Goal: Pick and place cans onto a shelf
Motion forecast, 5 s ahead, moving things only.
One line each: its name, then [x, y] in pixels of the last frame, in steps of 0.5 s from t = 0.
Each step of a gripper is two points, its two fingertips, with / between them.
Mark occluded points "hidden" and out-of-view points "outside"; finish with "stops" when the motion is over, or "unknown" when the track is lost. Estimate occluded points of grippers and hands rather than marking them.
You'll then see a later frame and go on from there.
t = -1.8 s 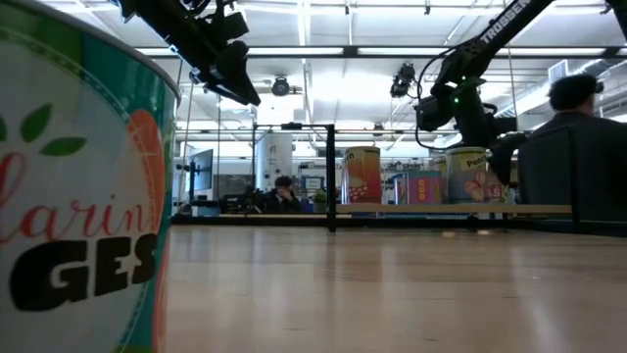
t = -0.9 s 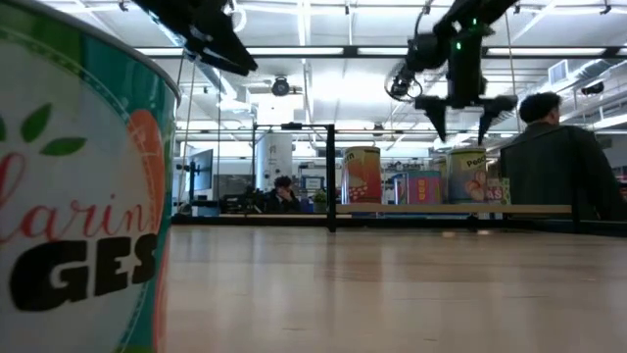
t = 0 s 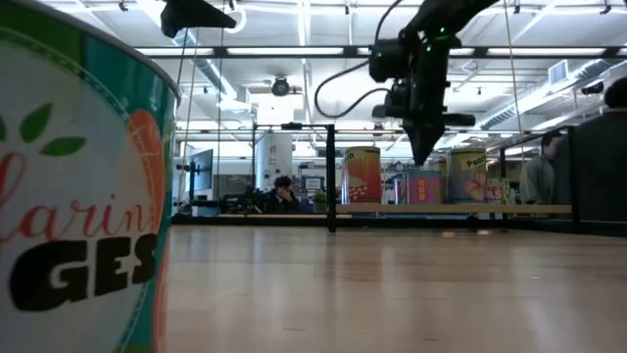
mandarin oranges can: [74, 192] [74, 192] [74, 192] [74, 192] [74, 192] [74, 192] [74, 195] [70, 204] [112, 144] [268, 45] [437, 67]
robot's left gripper: [236, 24]/outside [236, 24]/outside [236, 24]/outside [236, 24]/outside [235, 13]/outside outside stops
robot's right gripper: [417, 162]/[419, 163] [414, 178]/[414, 178] [412, 176]/[412, 176] [411, 175]/[411, 175] [344, 68]/[345, 69] outside/[275, 24] outside [32, 99]/[57, 159] [30, 152]/[56, 177] outside/[276, 30] [458, 54]/[443, 60]

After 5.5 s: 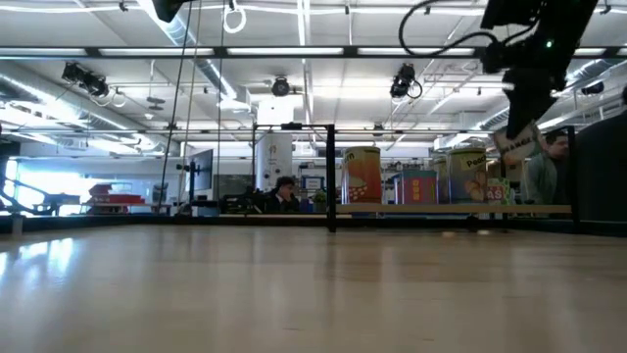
mandarin oranges can: [519, 142] [508, 155] [509, 165] [510, 175] [516, 181] [524, 186] stops
robot's right gripper: [511, 136]/[519, 132] [500, 154]/[508, 142] [505, 159]/[514, 149] [505, 172]/[510, 165] [509, 176]/[513, 168] [510, 168]/[514, 159] [517, 157]/[520, 148] [518, 164]/[518, 164] [520, 178]/[520, 178] [523, 176]/[523, 176] [511, 177]/[511, 177]

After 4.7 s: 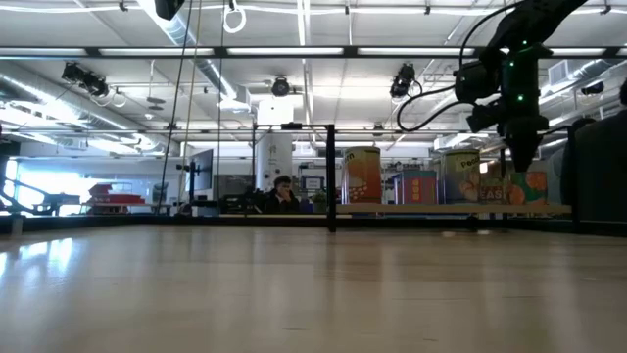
robot's left gripper: outside outside outside outside outside outside outside outside [246, 5]/[246, 4] [216, 34]/[216, 33] [188, 17]/[187, 13]
robot's right gripper: [520, 177]/[520, 177] [510, 176]/[510, 176] [448, 125]/[448, 125] [454, 156]/[454, 156] [465, 154]/[465, 154] [464, 155]/[464, 155] [462, 153]/[462, 153] [427, 85]/[427, 85] outside outside outside

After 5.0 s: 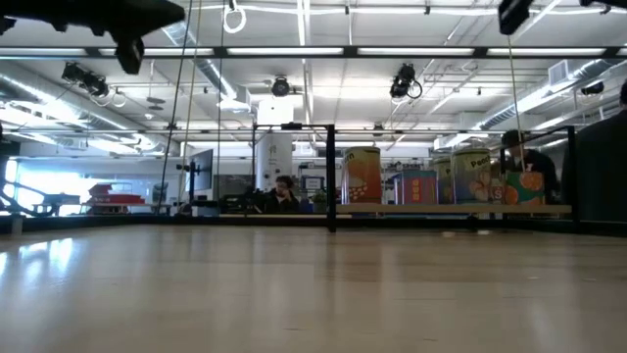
robot's left gripper: [188, 17]/[187, 13] outside [166, 42]/[164, 38] [154, 53]/[152, 50] [156, 72]/[153, 70] [155, 65]/[153, 63] [155, 74]/[153, 73] stops
robot's right gripper: outside outside [505, 25]/[502, 28] [491, 77]/[489, 80] [490, 96]/[488, 98] [490, 89]/[487, 91] [490, 82]/[488, 84] [490, 89]/[488, 91] stops

